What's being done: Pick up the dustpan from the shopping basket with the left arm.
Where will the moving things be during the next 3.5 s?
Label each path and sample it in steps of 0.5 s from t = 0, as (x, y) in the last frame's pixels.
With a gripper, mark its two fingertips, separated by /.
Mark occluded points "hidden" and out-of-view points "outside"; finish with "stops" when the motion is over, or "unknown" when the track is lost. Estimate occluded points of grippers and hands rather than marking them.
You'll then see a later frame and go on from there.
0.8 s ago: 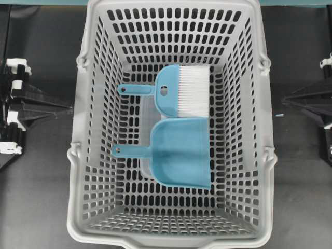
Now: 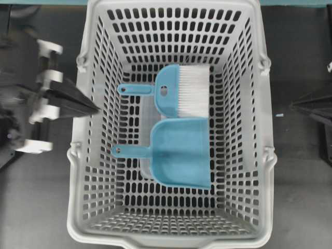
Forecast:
blue dustpan: (172, 153) (172, 153) (172, 153) (172, 153) (175, 152) (178, 144) (176, 131) (177, 129)
robot's left gripper: (106, 106)/(105, 110) (139, 126)/(138, 131) (147, 127)/(142, 166) (144, 136)/(139, 172) (142, 147)/(139, 161) (137, 132)/(135, 149) (135, 122)/(133, 139) (138, 119)/(136, 135)
robot's right gripper: (302, 108)/(301, 100) (306, 123)/(300, 85) (311, 125)/(304, 81) (311, 125)/(303, 82) (311, 126)/(303, 83) (310, 126)/(303, 83) (312, 126)/(304, 83) (314, 125)/(306, 82)

